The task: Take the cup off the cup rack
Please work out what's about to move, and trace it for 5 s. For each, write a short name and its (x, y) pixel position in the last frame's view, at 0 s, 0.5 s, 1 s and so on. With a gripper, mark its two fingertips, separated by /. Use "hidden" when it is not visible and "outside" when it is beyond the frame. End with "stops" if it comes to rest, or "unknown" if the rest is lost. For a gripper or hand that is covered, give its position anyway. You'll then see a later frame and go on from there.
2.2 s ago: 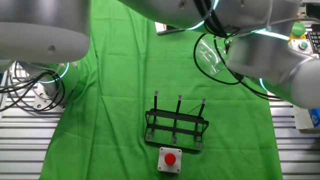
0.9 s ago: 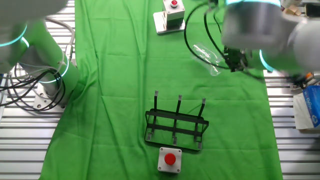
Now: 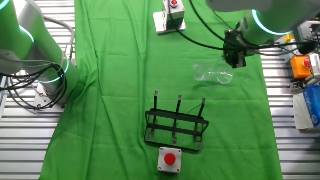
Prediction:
gripper: (225, 58)/(225, 58) (226, 59)/(226, 60) (225, 60)/(225, 60) (225, 60)/(225, 61) (225, 60)/(225, 60) (224, 60)/(224, 61) (224, 60)/(224, 61) (223, 60)/(224, 61) (223, 59)/(224, 60) (222, 52)/(222, 53) (220, 50)/(220, 51)

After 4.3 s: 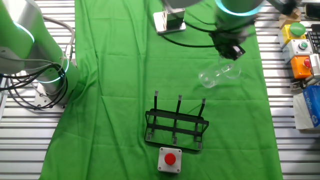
clear plastic cup: (219, 72) (217, 70) (214, 69) (211, 67) (210, 67) (209, 67) (213, 65) (222, 62) (227, 60) (230, 60) (226, 62)
gripper: (223, 54)/(223, 55) (220, 50)/(220, 51) (219, 49)/(220, 50) (218, 49)/(218, 50) (215, 48)/(217, 52) (215, 51)/(215, 51) (217, 48)/(218, 48) (225, 42)/(226, 42) (230, 41)/(231, 42) stops

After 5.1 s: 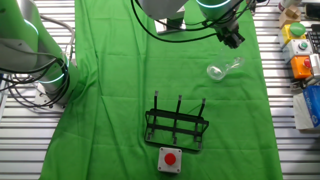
gripper: (230, 43)/(231, 44) (225, 44)/(230, 49) (222, 41)/(229, 49) (217, 42)/(220, 47) (211, 47)/(211, 47) (207, 48)/(207, 48) (206, 48)/(206, 48) (207, 50)/(207, 50) (214, 65)/(214, 65) (234, 80)/(234, 80) (241, 84)/(241, 84)

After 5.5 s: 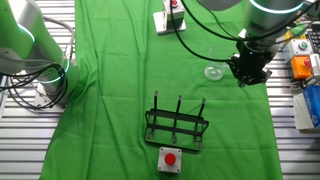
gripper: (242, 85)/(242, 85) (242, 87)/(242, 87) (255, 104)/(255, 104) (267, 113)/(267, 113) (290, 117)/(290, 117) (291, 116)/(291, 116) (292, 114)/(292, 114) (292, 111)/(292, 111) (291, 107)/(291, 107) (288, 105)/(288, 105) (282, 103)/(282, 103)

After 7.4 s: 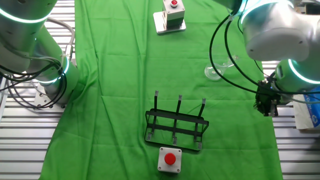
gripper: (256, 107)/(256, 107) (256, 107)/(256, 107) (249, 107)/(249, 107) (248, 106)/(248, 106) (245, 106)/(245, 106) stops

